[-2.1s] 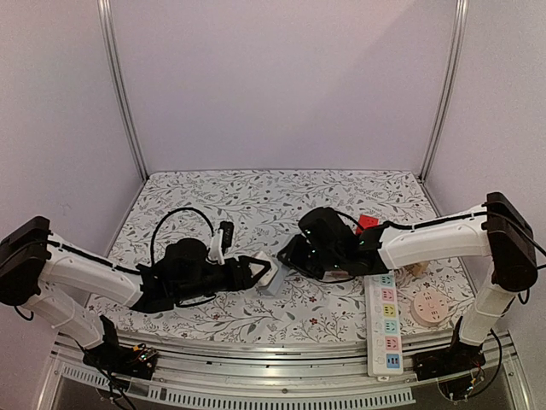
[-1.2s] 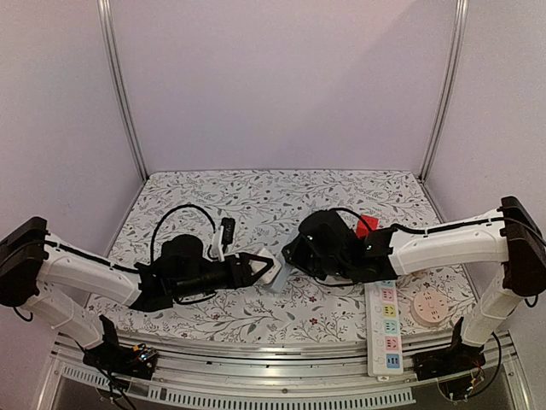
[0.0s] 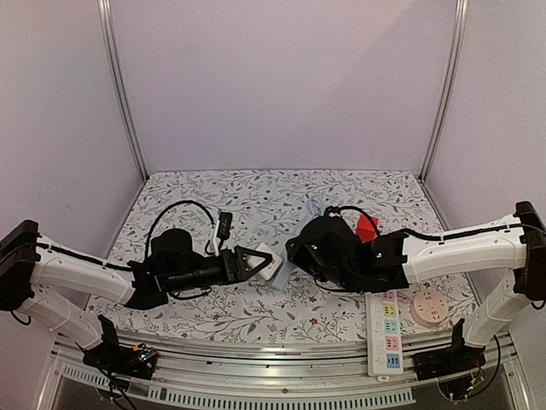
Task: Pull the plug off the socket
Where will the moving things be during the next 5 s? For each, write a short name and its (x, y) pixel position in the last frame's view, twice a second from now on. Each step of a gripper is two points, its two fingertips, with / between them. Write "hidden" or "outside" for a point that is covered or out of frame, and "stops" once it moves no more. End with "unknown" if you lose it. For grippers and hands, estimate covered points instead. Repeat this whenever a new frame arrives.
white cube adapter: (265, 261) (257, 252) (245, 250) (214, 254) (212, 270) (209, 272) (207, 274) (199, 276) stops
light blue power strip: (291, 260) (300, 264) (308, 267) (318, 272) (316, 276) (313, 282) (310, 289) (283, 301) (270, 320) (272, 321) (276, 322)
bundled light blue cord with plug: (319, 220) (323, 214) (323, 214) (318, 217) (311, 221) (307, 232) (304, 244) stops
robot's left gripper: (260, 259)/(270, 256) (254, 250)/(263, 248) (240, 248)/(251, 245) (209, 254)/(223, 247) (209, 268)/(223, 261) (206, 272)/(221, 265) (201, 270)/(223, 260) (180, 258)/(204, 244) (183, 254)/(206, 240) (192, 249)/(216, 237) (199, 252)/(224, 244)
robot's right gripper: (288, 246)/(296, 252) (299, 246)/(308, 252) (304, 254)/(314, 257) (309, 263)/(319, 263) (307, 267)/(317, 266) (304, 271)/(314, 269) (301, 281)/(311, 280) (273, 294)/(283, 293) (255, 302)/(280, 299) (290, 265)/(327, 261) (321, 263)/(348, 258)

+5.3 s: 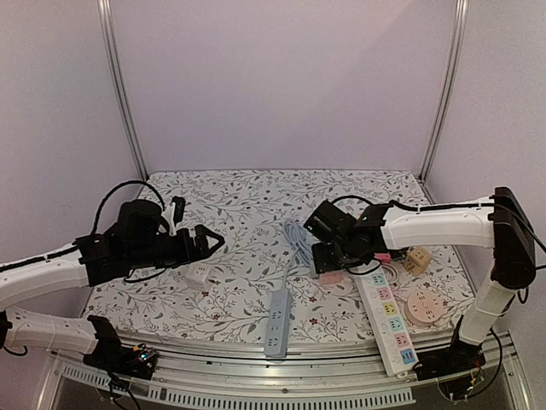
light blue power strip: (278, 323) (281, 323) (283, 320) (285, 314) (282, 323) (279, 334) (279, 334) (279, 334) (279, 333) (278, 336) (276, 340)
bundled light blue cord with plug: (300, 243) (300, 243) (300, 241) (300, 239) (293, 244) (284, 251) (284, 251) (284, 251) (282, 250) (279, 250) (273, 250)
pink cube socket: (330, 272) (329, 272) (327, 269) (326, 266) (317, 273) (308, 280) (309, 281) (309, 281) (308, 279) (307, 281) (303, 284)
white power strip with colourful sockets: (385, 317) (385, 317) (384, 316) (383, 314) (380, 318) (376, 324) (376, 324) (376, 324) (375, 322) (374, 323) (372, 326)
robot's left gripper: (199, 250)/(223, 241) (198, 253)/(223, 245) (199, 252)/(224, 244) (199, 252)/(224, 243) (218, 257)/(241, 249) (243, 261)/(267, 251) (246, 260)/(270, 250) (246, 259)/(269, 250) (245, 259)/(269, 250) (246, 260)/(270, 250) (257, 266)/(280, 255)
robot's right gripper: (318, 261)/(342, 257) (315, 261)/(338, 257) (316, 257)/(337, 256) (314, 252)/(335, 252) (304, 259)/(324, 258) (293, 260)/(309, 259) (293, 267)/(323, 264) (293, 266)/(322, 264) (294, 266)/(316, 265) (294, 268)/(315, 269) (288, 267)/(307, 269)

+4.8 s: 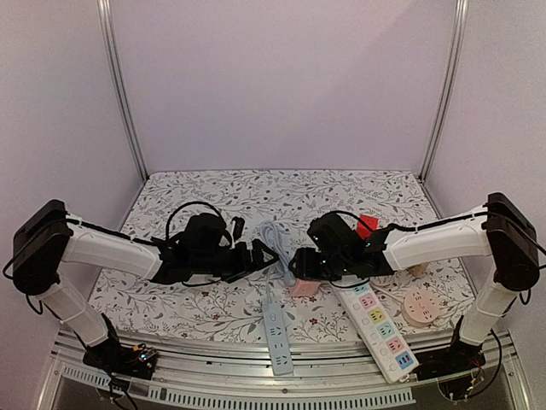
bundled light blue cord with plug: (276, 250) (267, 250) (268, 249) (272, 248) (272, 248) (269, 245) (264, 244) (259, 246) stops
pink cube socket: (305, 284) (298, 285) (299, 286) (301, 287) (302, 287) (301, 288) (299, 289) (296, 290) (294, 289) (295, 287) (300, 285)
robot's left gripper: (255, 268)/(278, 258) (262, 260)/(283, 246) (269, 260)/(280, 251) (276, 256)/(279, 254) (277, 256)/(280, 253) (273, 255)/(276, 252) (268, 254)/(272, 251) (265, 257)/(268, 255) (258, 259)/(261, 257) stops
robot's right gripper: (290, 267)/(309, 270) (281, 267)/(301, 269) (280, 269)/(300, 270) (285, 271)/(305, 271) (289, 269)/(310, 270) (291, 267)/(312, 271) (290, 266)/(311, 271) (288, 269)/(309, 274) (283, 270)/(304, 275) (282, 269)/(303, 270) (281, 274)/(303, 269)

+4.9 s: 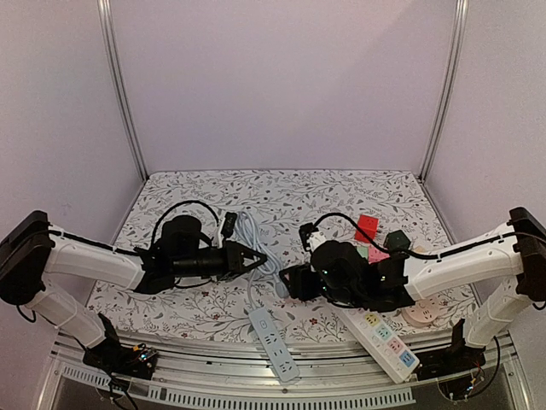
light blue power strip: (274, 344) (276, 345) (276, 345) (277, 346) (275, 341) (271, 333) (256, 313) (242, 280) (238, 277) stops
bundled light blue cord with plug: (257, 249) (253, 244) (248, 244) (248, 247) (243, 243) (237, 238) (224, 216) (201, 200) (193, 214) (198, 230) (199, 235)
pink cube socket: (301, 286) (296, 280) (297, 283) (294, 284) (293, 288) (299, 291) (310, 287) (308, 286) (300, 289) (291, 295) (286, 299)
robot's left gripper: (261, 258)/(264, 256) (257, 251)/(259, 250) (251, 255)/(254, 253) (251, 257)/(254, 255) (251, 258)/(253, 256) (242, 246)/(244, 244) (230, 227)/(233, 224) (204, 203)/(206, 200) (193, 220)/(196, 218) (189, 231)/(199, 221) (171, 229)/(187, 215)
robot's right gripper: (281, 276)/(302, 270) (286, 264)/(309, 264) (286, 264)/(308, 266) (282, 266)/(303, 263) (274, 276)/(294, 267) (286, 281)/(308, 274) (295, 273)/(317, 269) (297, 272)/(319, 267) (282, 276)/(305, 271) (274, 284)/(296, 278) (270, 289)/(291, 283)

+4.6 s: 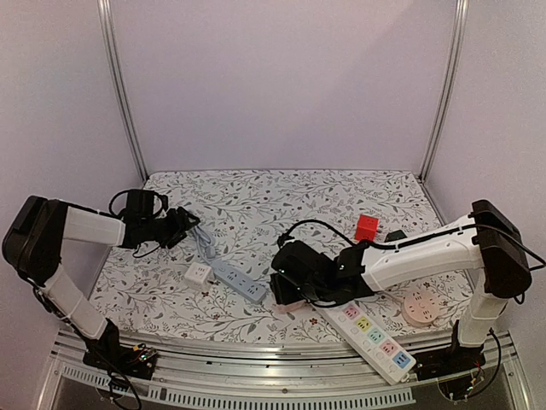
pink cube socket: (288, 297) (286, 299) (286, 300) (284, 298) (284, 297) (283, 293) (284, 278) (287, 261) stops
robot's left gripper: (186, 233)/(198, 220) (167, 230)/(182, 216) (173, 245)/(190, 233) (197, 263)/(216, 253) (203, 272)/(223, 262) (204, 269)/(224, 259) (217, 264)/(238, 257) (253, 263)/(280, 263) (268, 259)/(297, 263) (269, 258)/(299, 266) (273, 259)/(293, 265)
robot's right gripper: (272, 285)/(294, 280) (269, 290)/(291, 284) (265, 286)/(300, 277) (304, 271)/(330, 265) (300, 284)/(318, 275) (298, 286)/(309, 279) (307, 274)/(312, 272) (308, 256)/(313, 254) (308, 254)/(314, 253) (307, 255)/(312, 255) (305, 257)/(311, 257)

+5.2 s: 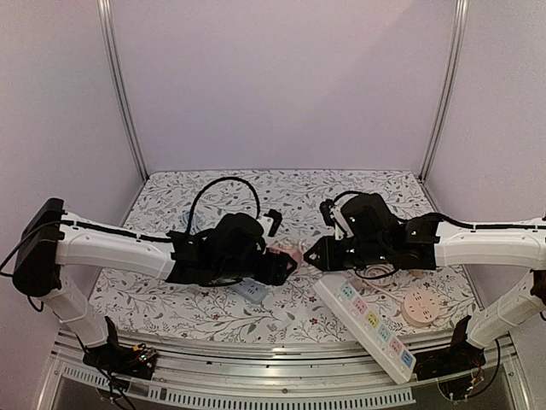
pink cube socket: (287, 259) (286, 260) (278, 270) (271, 279) (268, 283) (262, 284) stops
white power strip with colourful sockets: (365, 328) (364, 329) (362, 334) (361, 341) (360, 344) (357, 345) (357, 347) stops
robot's left gripper: (272, 258)/(296, 265) (274, 259)/(294, 266) (270, 263)/(288, 274) (263, 274)/(279, 290) (258, 276)/(275, 294) (253, 276)/(269, 294) (254, 276)/(270, 295) (256, 281)/(271, 300) (255, 281)/(269, 299) (253, 282)/(268, 300) (257, 279)/(272, 296)
robot's right gripper: (305, 258)/(310, 258) (303, 260)/(308, 260) (298, 260)/(313, 261) (277, 264)/(291, 264) (269, 274)/(277, 274) (266, 271)/(273, 272) (270, 271)/(276, 273) (274, 280)/(283, 281) (273, 292)/(286, 292) (275, 288)/(278, 288) (279, 282)/(282, 283)

